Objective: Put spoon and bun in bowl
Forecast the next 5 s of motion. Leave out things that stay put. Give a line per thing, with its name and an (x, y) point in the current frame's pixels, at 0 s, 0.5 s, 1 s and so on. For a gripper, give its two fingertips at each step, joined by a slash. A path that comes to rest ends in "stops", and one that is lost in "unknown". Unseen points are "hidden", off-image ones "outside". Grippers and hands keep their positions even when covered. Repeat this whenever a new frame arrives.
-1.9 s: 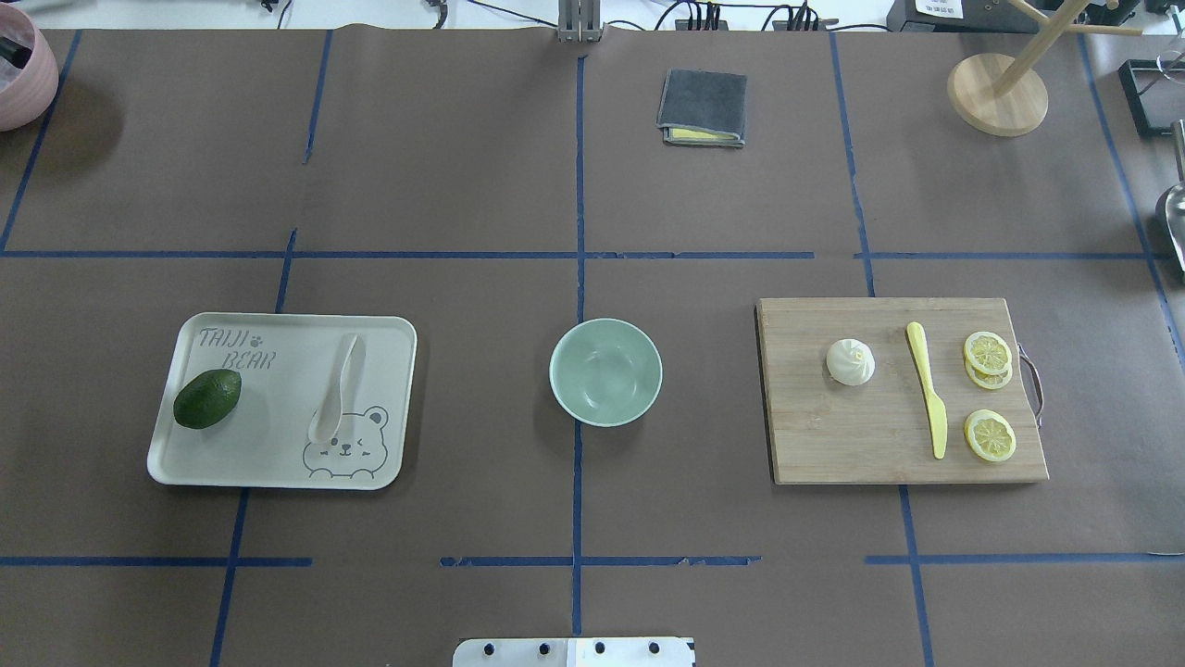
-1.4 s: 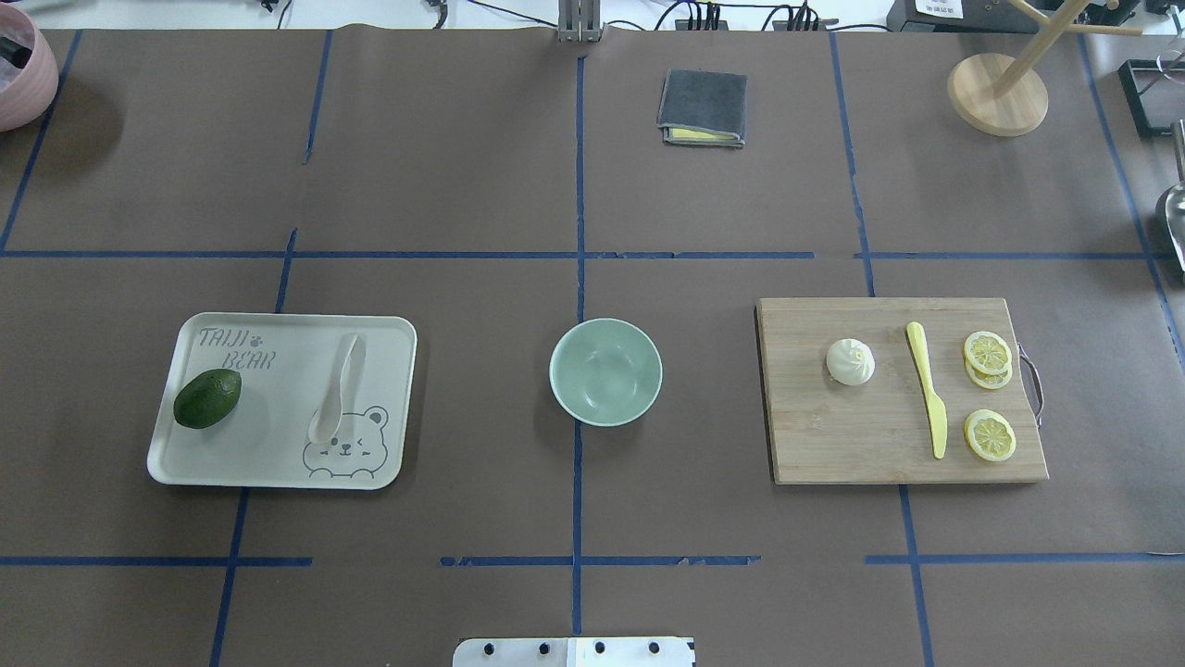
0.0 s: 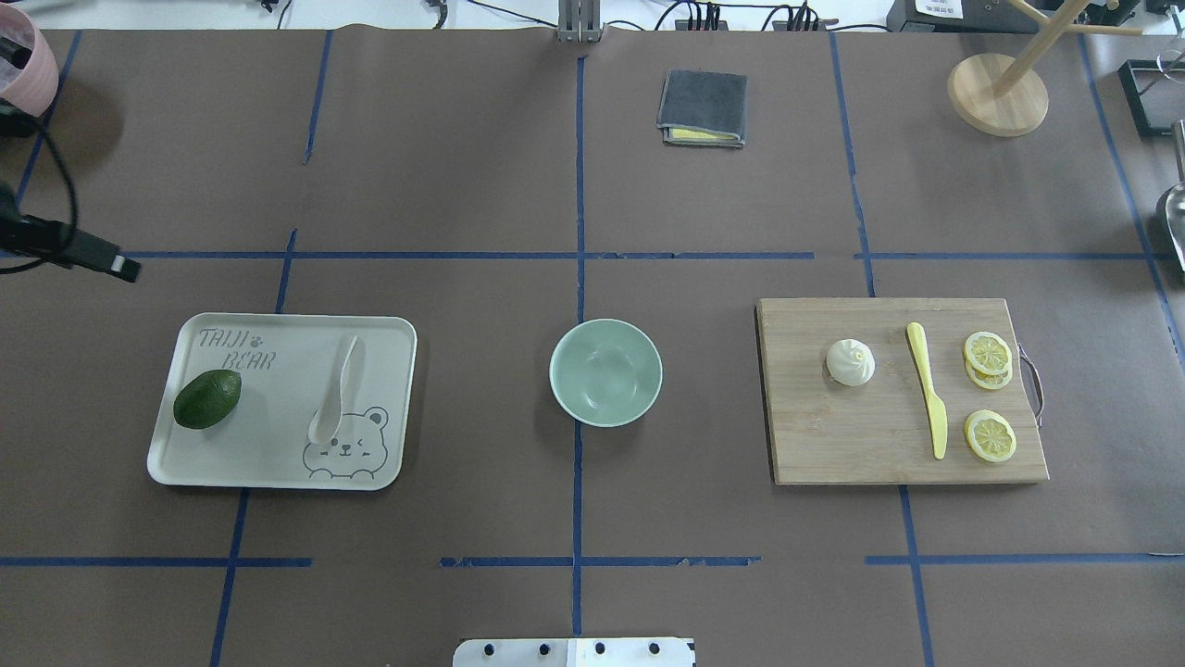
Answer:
white ceramic spoon: (333, 393) (333, 393) (333, 393) (333, 393) (339, 391) (407, 374) (526, 353) (595, 346) (600, 361) stops
robot's left gripper: (75, 262)/(134, 275) (251, 304)/(311, 315) (307, 343)/(361, 353) (320, 363)/(365, 373) (347, 367)/(358, 369) (400, 340)/(412, 341) (542, 312)/(554, 311) (593, 304)/(605, 303) (593, 312)/(612, 310) (517, 297)/(575, 291) (433, 275)/(489, 272)
robot's right gripper: outside outside outside outside outside outside outside outside outside (1055, 271)/(1113, 270) (843, 293)/(908, 298)

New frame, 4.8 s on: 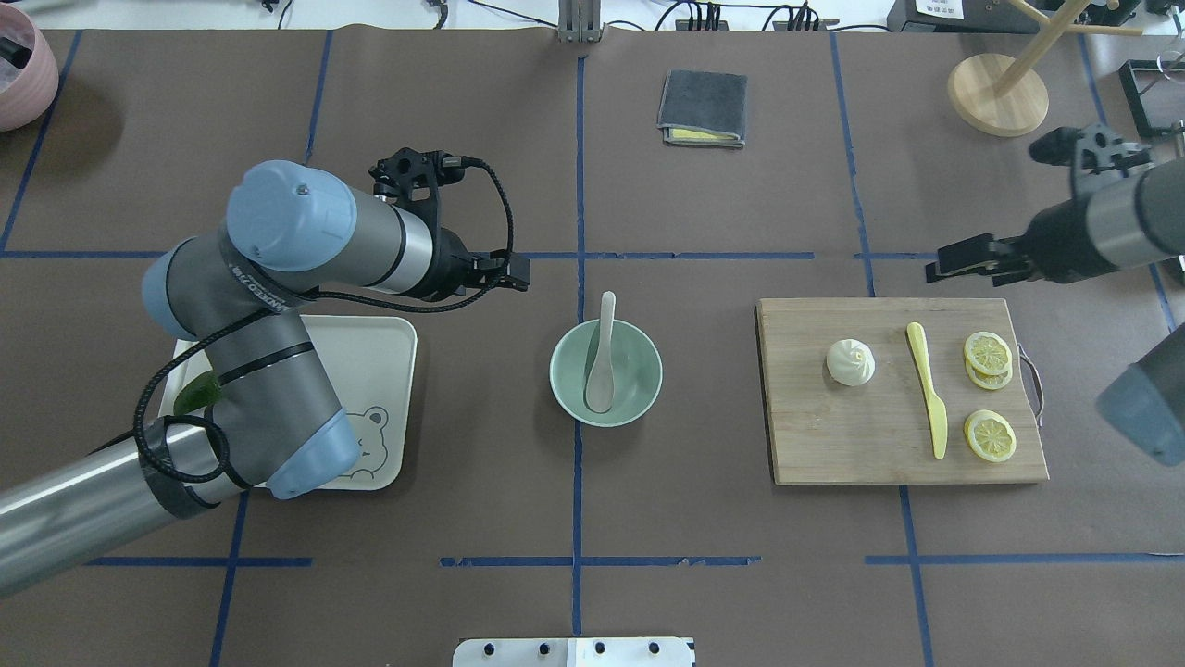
white round bun: (850, 361) (850, 361) (849, 361) (842, 356) (836, 350) (717, 354) (618, 377) (623, 381) stops
robot's left gripper: (465, 285)/(523, 280) (421, 273)/(477, 270) (420, 272)/(476, 269) (421, 272)/(477, 269) (420, 268)/(476, 265) (370, 256)/(427, 251) (343, 248)/(402, 241) (336, 244)/(396, 237) (171, 186)/(241, 199) outside outside
robot's right gripper: (930, 273)/(992, 276) (809, 326)/(877, 329) (816, 357)/(881, 358) (836, 361)/(874, 362) (834, 356)/(847, 356) (707, 340)/(720, 341) (595, 364)/(622, 368) (581, 366)/(634, 376) (660, 313)/(735, 326) (868, 262)/(947, 260) (1118, 239)/outside

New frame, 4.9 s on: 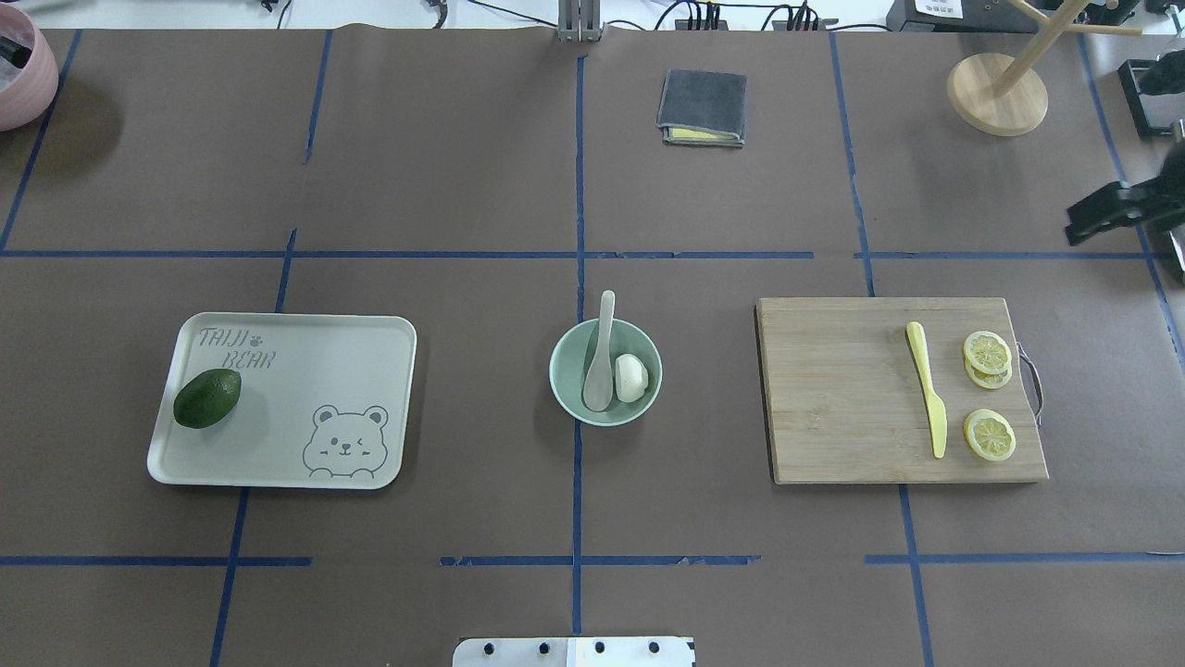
robot's right gripper: (1071, 238)/(1154, 226) outside outside outside outside outside outside outside outside stops

